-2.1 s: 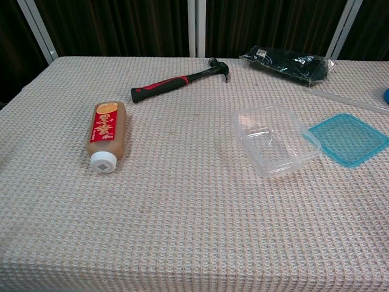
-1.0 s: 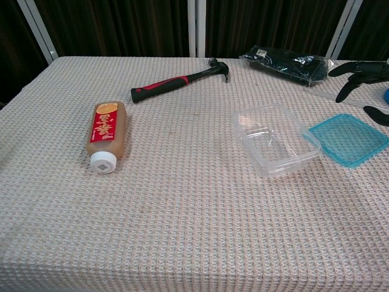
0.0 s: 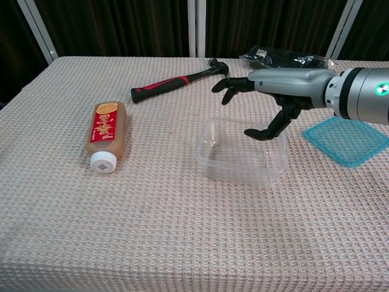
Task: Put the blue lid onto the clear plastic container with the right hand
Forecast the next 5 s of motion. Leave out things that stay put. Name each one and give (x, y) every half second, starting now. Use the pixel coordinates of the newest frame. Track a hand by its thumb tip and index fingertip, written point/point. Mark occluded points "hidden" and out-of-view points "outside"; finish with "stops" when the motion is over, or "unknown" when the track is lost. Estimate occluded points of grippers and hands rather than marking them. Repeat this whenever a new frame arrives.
clear plastic container: (242, 151) (242, 151) (244, 139) stops
blue plastic lid: (346, 139) (346, 139) (346, 139) (346, 139) (346, 139) (341, 136) (336, 133) (338, 127) (342, 114) (311, 102) (265, 120)
right robot hand: (245, 131)/(212, 91) (250, 192)/(202, 117) (265, 160)/(231, 95) (351, 151)/(305, 86) (376, 159)/(325, 104) (347, 160)/(301, 108) (335, 156)/(296, 104) (342, 151)/(308, 98) (345, 138)/(314, 83) (321, 133)/(280, 58) (273, 150)/(226, 85)

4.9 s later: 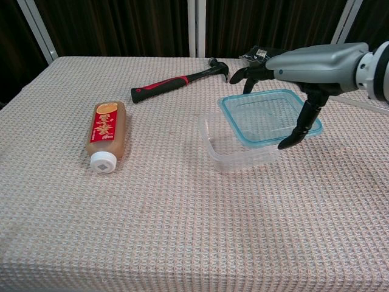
blue plastic lid: (270, 117) (246, 128) (249, 130) (243, 132) (242, 133) (242, 132) (241, 132) (240, 133) (242, 133) (238, 134) (242, 131)
right robot hand: (278, 148)/(230, 83) (250, 158)/(207, 96) (252, 159)/(211, 99) (248, 161)/(207, 101) (247, 163)/(206, 103) (248, 167)/(203, 105) (247, 178)/(197, 112) (247, 184)/(197, 117) (269, 206)/(207, 131) (264, 212)/(205, 139) (287, 181)/(236, 108)

